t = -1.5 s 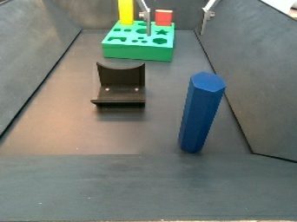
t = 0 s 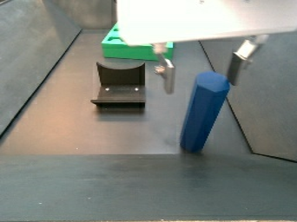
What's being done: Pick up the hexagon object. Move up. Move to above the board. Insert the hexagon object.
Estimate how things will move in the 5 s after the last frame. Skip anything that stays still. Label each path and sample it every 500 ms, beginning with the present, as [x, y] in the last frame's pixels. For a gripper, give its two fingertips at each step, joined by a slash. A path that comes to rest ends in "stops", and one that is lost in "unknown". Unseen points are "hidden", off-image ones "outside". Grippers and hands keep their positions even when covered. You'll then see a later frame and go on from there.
blue hexagonal peg: [204, 111] [205, 109] [206, 107] [206, 108] [206, 109] [206, 108] [206, 106] [206, 101] [211, 84] [223, 58] [238, 28]
gripper: [173, 90]/[227, 83] [170, 90]/[224, 83] [169, 84]/[220, 75] [173, 78]/[221, 68] [183, 96]/[224, 84] [194, 99]/[212, 93] [198, 97]/[216, 91] [194, 96]/[211, 90] [199, 72]/[218, 67] [215, 39]/[235, 35] outside

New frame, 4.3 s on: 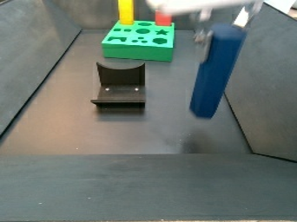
blue hexagonal peg: [217, 70] [232, 40] [227, 14] [207, 2] [189, 0] [179, 0] hidden hidden [161, 9] [161, 13] [162, 19]
gripper: [206, 56]/[226, 51] [226, 12]/[247, 9] outside outside outside outside outside outside outside outside/[168, 0] [155, 2]/[168, 3]

